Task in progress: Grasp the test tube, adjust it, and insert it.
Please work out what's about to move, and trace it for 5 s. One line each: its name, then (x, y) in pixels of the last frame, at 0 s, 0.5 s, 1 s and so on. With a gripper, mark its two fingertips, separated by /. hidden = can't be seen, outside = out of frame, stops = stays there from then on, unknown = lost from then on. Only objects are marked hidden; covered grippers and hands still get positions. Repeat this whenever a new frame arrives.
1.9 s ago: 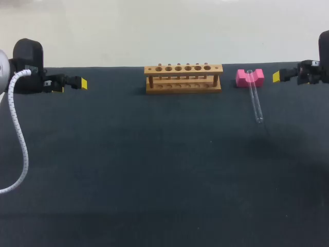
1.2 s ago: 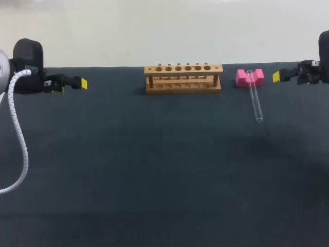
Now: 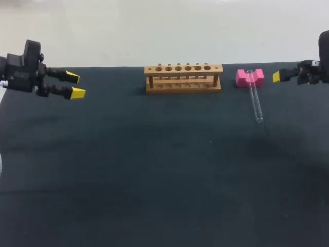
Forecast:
robot's left gripper: (78, 81)/(83, 94) (78, 80)/(83, 93) (98, 81)/(101, 98) (115, 74)/(118, 91) (123, 75)/(127, 91) (125, 70)/(128, 86) stops
robot's right gripper: (274, 80)/(297, 82) (274, 80)/(297, 82) (274, 80)/(297, 82) (274, 80)/(297, 82) (274, 80)/(297, 82) (274, 80)/(297, 82) (274, 80)/(297, 82) (268, 74)/(293, 75) (251, 76)/(281, 76) (248, 77)/(277, 77) (249, 86)/(279, 82)

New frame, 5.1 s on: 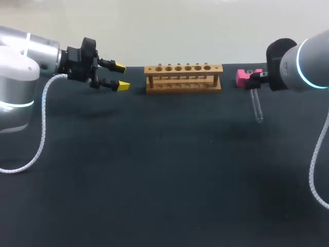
clear glass test tube: (254, 96) (254, 96) (254, 96) (254, 96) (254, 96) (254, 96) (254, 96) (255, 96) (255, 94) (255, 88) (255, 81)
robot's right gripper: (248, 87)/(277, 84) (246, 88)/(274, 86) (240, 90)/(267, 88) (236, 92)/(262, 91) (239, 94)/(265, 94) (243, 96)/(269, 95) (243, 97)/(269, 96) (250, 98)/(261, 98) (252, 98)/(258, 97) (252, 93)/(258, 94) (255, 81)/(262, 82)

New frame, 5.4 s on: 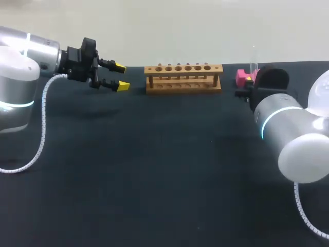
clear glass test tube: (254, 75) (256, 74) (256, 74) (250, 69) (235, 66) (213, 73) (199, 77) (198, 78) (198, 80) stops
robot's right gripper: (250, 81)/(257, 82) (251, 80)/(258, 81) (251, 81)/(258, 81) (248, 76)/(255, 77) (230, 69)/(237, 70) (206, 73)/(213, 74) (195, 79)/(201, 80) (193, 82)/(199, 82) (194, 85)/(200, 85) (193, 84)/(199, 85) (191, 87)/(197, 87)

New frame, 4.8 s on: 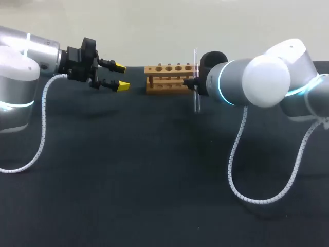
clear glass test tube: (196, 81) (196, 80) (196, 80) (197, 79) (201, 77) (203, 76) (201, 78) (199, 80) (198, 80) (198, 78) (200, 74)
robot's right gripper: (192, 86)/(198, 86) (191, 89)/(197, 89) (192, 89)/(198, 90) (191, 84)/(197, 85) (195, 81)/(201, 83) (199, 81)/(205, 82) (196, 84)/(202, 85) (194, 87)/(199, 88) (192, 88)/(198, 89) (193, 87)/(198, 88) (192, 81)/(198, 82)

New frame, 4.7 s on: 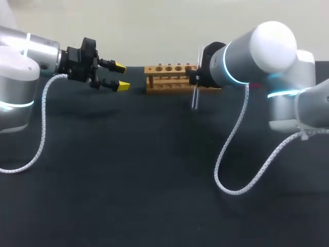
clear glass test tube: (198, 78) (201, 71) (203, 59) (205, 45) (205, 34) (202, 29) (202, 32) (202, 36) (201, 42) (201, 48) (200, 52)
robot's left gripper: (124, 71)/(128, 87) (124, 71)/(128, 87) (124, 71)/(128, 87) (124, 71)/(128, 87) (124, 71)/(128, 87) (124, 71)/(128, 87) (124, 71)/(128, 87) (124, 71)/(128, 87) (124, 71)/(128, 87) (125, 75)/(127, 82) (126, 78)/(126, 79)
robot's right gripper: (192, 84)/(198, 85) (194, 77)/(200, 78) (198, 65)/(205, 66) (200, 52)/(207, 52) (201, 40)/(208, 40) (197, 34)/(204, 35) (198, 37)/(204, 37) (197, 40)/(204, 40) (197, 45)/(203, 46) (197, 49)/(203, 49) (196, 54)/(202, 55)

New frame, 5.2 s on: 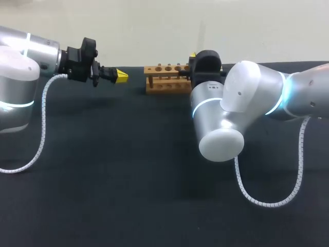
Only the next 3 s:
robot's right gripper: (195, 56)/(201, 56) (193, 60)/(200, 60) (187, 59)/(208, 59) (194, 56)/(203, 56) (195, 55)/(204, 56) (196, 55)/(204, 55) (193, 53)/(206, 54)

